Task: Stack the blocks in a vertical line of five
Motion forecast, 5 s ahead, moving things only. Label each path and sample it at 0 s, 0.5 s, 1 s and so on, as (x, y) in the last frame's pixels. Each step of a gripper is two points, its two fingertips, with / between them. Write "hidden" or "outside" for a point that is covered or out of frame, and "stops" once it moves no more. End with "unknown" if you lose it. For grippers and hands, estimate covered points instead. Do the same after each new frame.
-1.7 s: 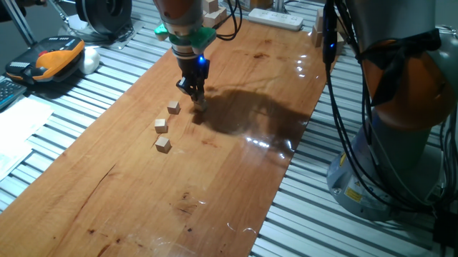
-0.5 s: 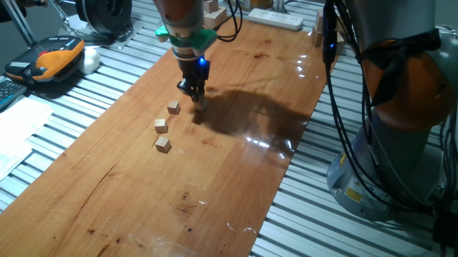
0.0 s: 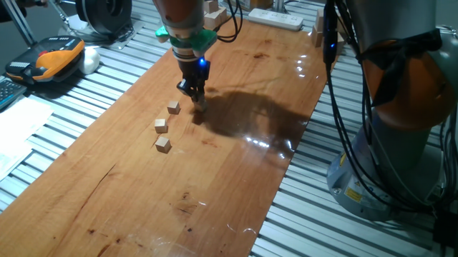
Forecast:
gripper: (197, 98)/(199, 96) (196, 100)/(201, 94) (195, 95)/(201, 89) (192, 93)/(197, 87) (188, 93)/(193, 87) (183, 94)/(188, 88) (184, 94)/(185, 92) stops

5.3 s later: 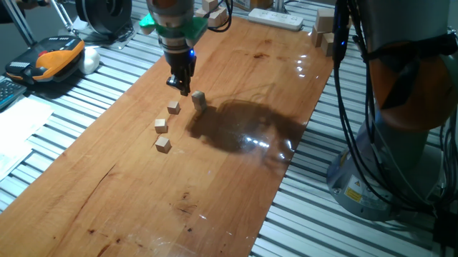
gripper: (185, 92)/(185, 92) (186, 93)/(186, 93) (183, 93)/(183, 93) (175, 90)/(175, 90) (167, 89)/(167, 89) (166, 91)/(166, 91) (165, 94)/(165, 94) (167, 95)/(167, 95) (168, 95)/(168, 95) (167, 97)/(169, 93) (167, 99)/(171, 92)

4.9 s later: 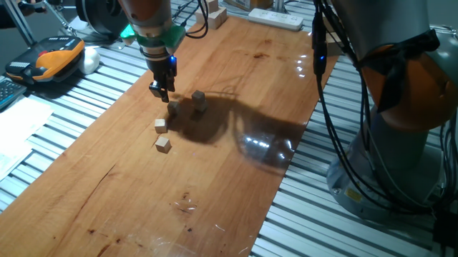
gripper: (166, 99)/(170, 92) (168, 100)/(171, 93) (168, 103)/(172, 97) (168, 105)/(172, 99) (169, 105)/(173, 99) (170, 106)/(173, 99) (170, 106)/(174, 100) (170, 107)/(174, 101) (170, 109)/(174, 102) stops

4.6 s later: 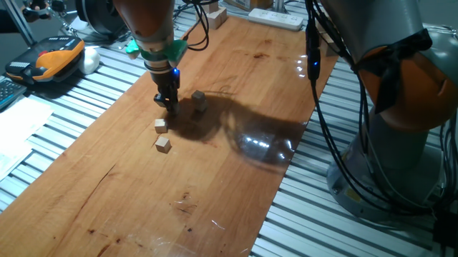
small wooden cube: (172, 109) (172, 106) (172, 101) (174, 92) (177, 85) (182, 84) (186, 83) (190, 84) (192, 86) stops
gripper: (171, 108)/(174, 103) (172, 107)/(173, 104) (170, 99)/(172, 97) (170, 87)/(172, 85) (176, 83)/(178, 81) (179, 82)/(182, 80) (184, 81)/(186, 79) (190, 83)/(192, 80) (190, 85)/(193, 82) stops

